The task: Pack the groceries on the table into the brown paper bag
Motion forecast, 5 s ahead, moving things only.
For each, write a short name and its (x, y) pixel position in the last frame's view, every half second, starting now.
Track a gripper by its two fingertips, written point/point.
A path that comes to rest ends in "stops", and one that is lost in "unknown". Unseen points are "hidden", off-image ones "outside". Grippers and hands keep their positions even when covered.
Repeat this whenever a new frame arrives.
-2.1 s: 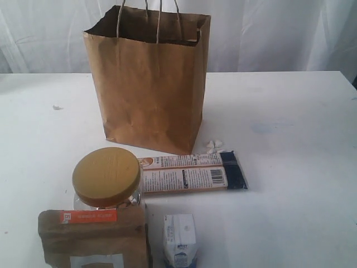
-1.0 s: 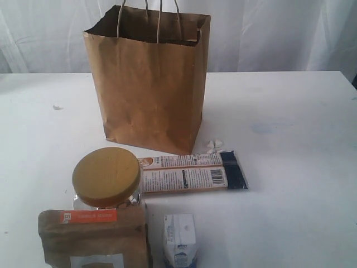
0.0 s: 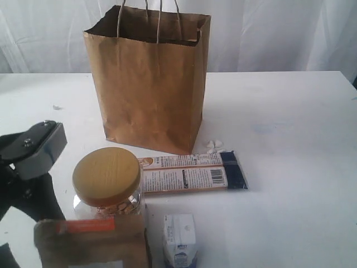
brown pouch with orange label: (94, 247) (93, 249) (103, 245) (82, 233) (61, 222) (45, 212) hidden hidden hidden hidden (149, 9)
clear nut jar with gold lid: (109, 197) (109, 197) (117, 186) (116, 189) (115, 192) stops
robot's left gripper: (60, 230)/outside (72, 239)/outside (101, 211)/outside (100, 231)/outside (97, 246)/outside outside outside outside outside outside outside

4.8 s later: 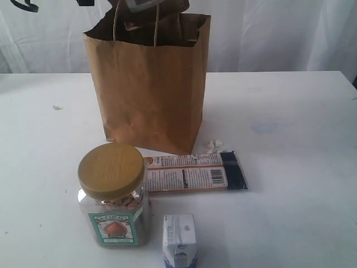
brown pouch with orange label: (150, 7) (147, 13) (144, 56) (142, 81) stops
clear nut jar with gold lid: (114, 195) (114, 195) (114, 195) (114, 195) (114, 195) (114, 195) (114, 195) (114, 195) (137, 196) (142, 197) (144, 199)
robot's left gripper: outside outside outside outside/(139, 4) outside outside outside (12, 145)/(14, 145) (105, 188)/(106, 189) (110, 187)/(111, 189) (77, 151)/(78, 153)

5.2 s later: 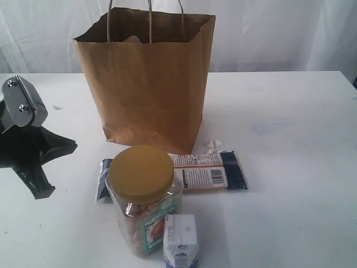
clear nut jar with gold lid: (144, 199) (144, 199) (144, 201) (144, 202) (145, 206) (145, 212) (145, 212) (145, 212) (146, 214) (149, 220) (152, 218)
small white and blue carton: (181, 243) (181, 243) (181, 243) (181, 243) (184, 245) (189, 248) (189, 248) (189, 248) (191, 248) (198, 248) (199, 248)
robot's left gripper: (76, 145)/(77, 147) (104, 152)/(105, 154) (118, 182)/(118, 183) (120, 182)/(121, 184) (118, 197)/(119, 198) (93, 174)/(94, 175) (24, 177)/(25, 178) (114, 169)/(115, 171) (119, 193)/(119, 196) (114, 226)/(114, 229) (88, 203)/(96, 259)

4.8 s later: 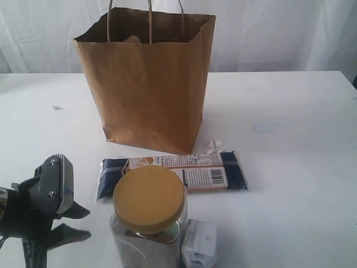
clear nut jar with gold lid: (149, 221) (155, 213) (162, 204) (168, 196) (173, 199) (180, 203) (194, 208) (202, 199) (219, 195) stops
small white and blue carton: (199, 248) (200, 248) (201, 248) (201, 247) (203, 249) (208, 253) (221, 260) stops
robot's left gripper: (88, 214)/(92, 238) (102, 201)/(107, 262) (129, 185)/(136, 238) (147, 170)/(152, 214) (148, 181)/(154, 221) (163, 209)/(162, 258) (158, 205)/(156, 259) (176, 157)/(179, 206) (183, 158)/(182, 206) (171, 122)/(178, 165) (220, 157)/(220, 233)

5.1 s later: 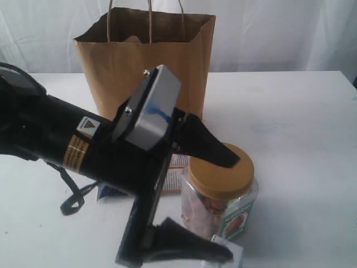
small white and blue carton: (221, 260) (221, 260) hidden (221, 260) (221, 260) (221, 260) (221, 260) hidden hidden (185, 257) (184, 255)
robot's left gripper: (239, 172)/(235, 264) (257, 218)/outside (237, 201)/outside (227, 136)/(313, 177) (116, 131)/(151, 145) (190, 207)/(192, 210) (194, 253)/outside (184, 238)/outside (141, 209)/outside (166, 227)/outside (166, 213)/outside

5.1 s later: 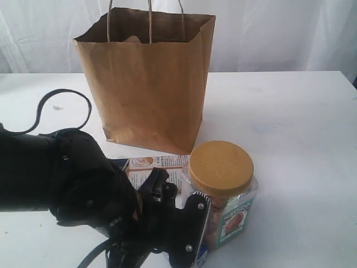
small white and blue carton: (184, 255) (183, 253) (163, 252) (142, 250) (98, 174) (45, 81) hidden hidden hidden hidden hidden
robot's left gripper: (172, 211)/outside (173, 214)/outside (177, 219)/(171, 264) (136, 234)/outside (87, 179)/(99, 227) outside outside outside outside outside outside/(188, 0)

